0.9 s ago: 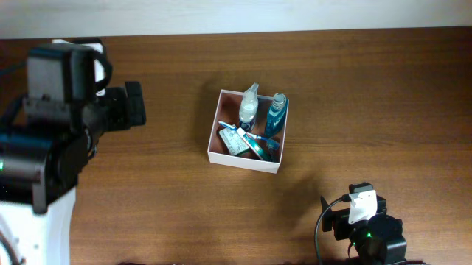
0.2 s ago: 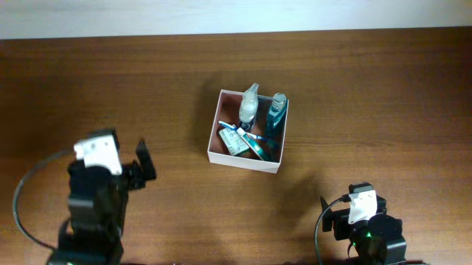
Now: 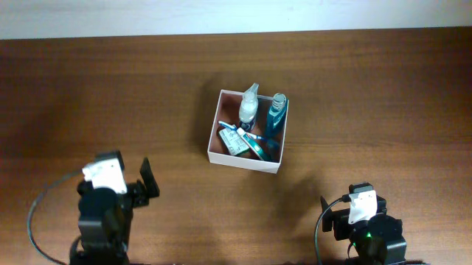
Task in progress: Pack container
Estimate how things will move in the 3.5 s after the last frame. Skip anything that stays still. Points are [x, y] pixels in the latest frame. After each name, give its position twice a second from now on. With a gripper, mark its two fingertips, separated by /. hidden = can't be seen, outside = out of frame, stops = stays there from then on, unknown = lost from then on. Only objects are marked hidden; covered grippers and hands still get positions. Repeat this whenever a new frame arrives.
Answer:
robot's left gripper: [104, 169]/[146, 160] [112, 185]/[152, 177] [120, 191]/[157, 184] stops

